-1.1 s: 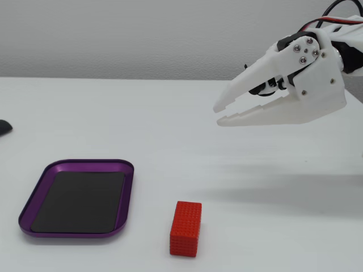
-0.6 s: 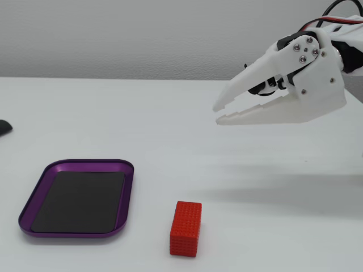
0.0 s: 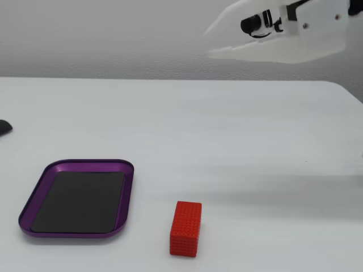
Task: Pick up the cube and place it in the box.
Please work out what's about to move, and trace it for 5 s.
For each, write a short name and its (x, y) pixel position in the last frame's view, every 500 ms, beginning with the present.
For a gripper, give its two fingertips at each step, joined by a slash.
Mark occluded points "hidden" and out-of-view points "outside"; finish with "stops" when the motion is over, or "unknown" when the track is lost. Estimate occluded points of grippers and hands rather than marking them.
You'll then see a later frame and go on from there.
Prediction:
red block: (185, 228) (185, 228) (185, 228) (185, 228) (190, 227) (199, 224) (146, 74) (116, 93) (94, 156) (78, 177) (56, 194)
white robot gripper: (204, 36)/(208, 54) (149, 124)/(200, 145) (141, 174)/(217, 196) (153, 215)/(225, 230) (162, 228)/(219, 235) (177, 230)/(211, 226) (123, 66)/(160, 90) (99, 80)/(127, 108) (77, 148)/(109, 165) (76, 160)/(107, 178) (103, 135)/(128, 161)

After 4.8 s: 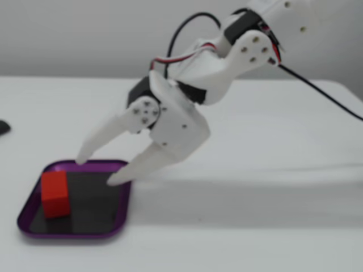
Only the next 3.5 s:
white robot gripper: (79, 162)/(109, 182) (139, 95)/(158, 129) (198, 28)/(206, 76) (200, 78)/(214, 116) (212, 103)/(214, 116) stops

